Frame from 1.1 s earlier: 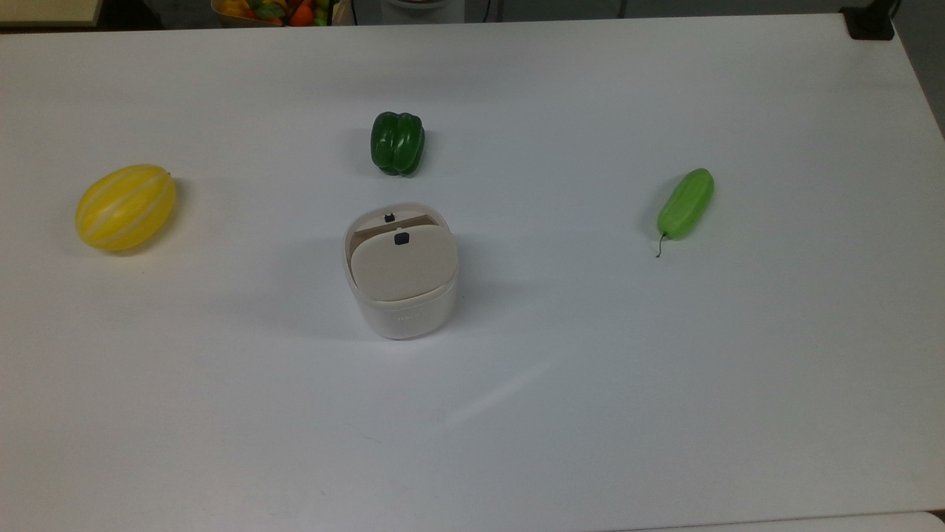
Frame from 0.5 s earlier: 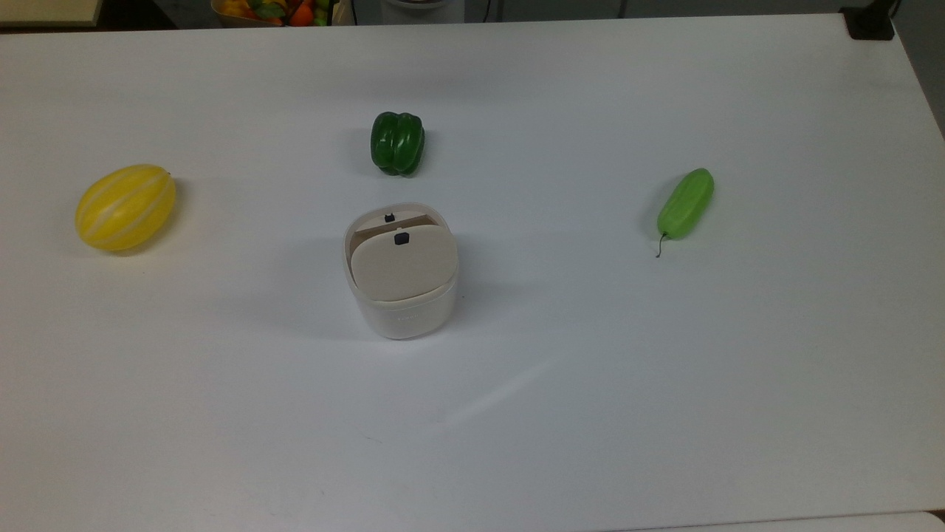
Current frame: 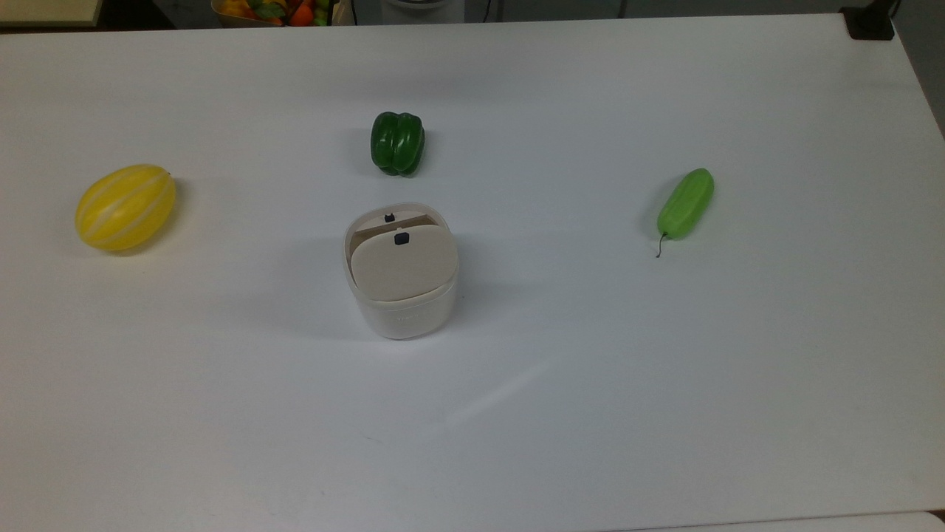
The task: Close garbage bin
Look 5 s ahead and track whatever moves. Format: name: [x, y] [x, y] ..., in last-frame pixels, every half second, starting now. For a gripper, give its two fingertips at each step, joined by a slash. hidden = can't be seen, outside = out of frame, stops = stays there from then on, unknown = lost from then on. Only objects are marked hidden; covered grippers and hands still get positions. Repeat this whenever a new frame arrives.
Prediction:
gripper: outside outside [325, 10]/[326, 10] [338, 135]/[339, 135] [384, 237]/[385, 237] [394, 285]/[395, 285] [389, 238]/[390, 238] [383, 239]/[383, 239] [383, 240]/[384, 240] [384, 242]/[384, 242] [371, 227]/[372, 227]

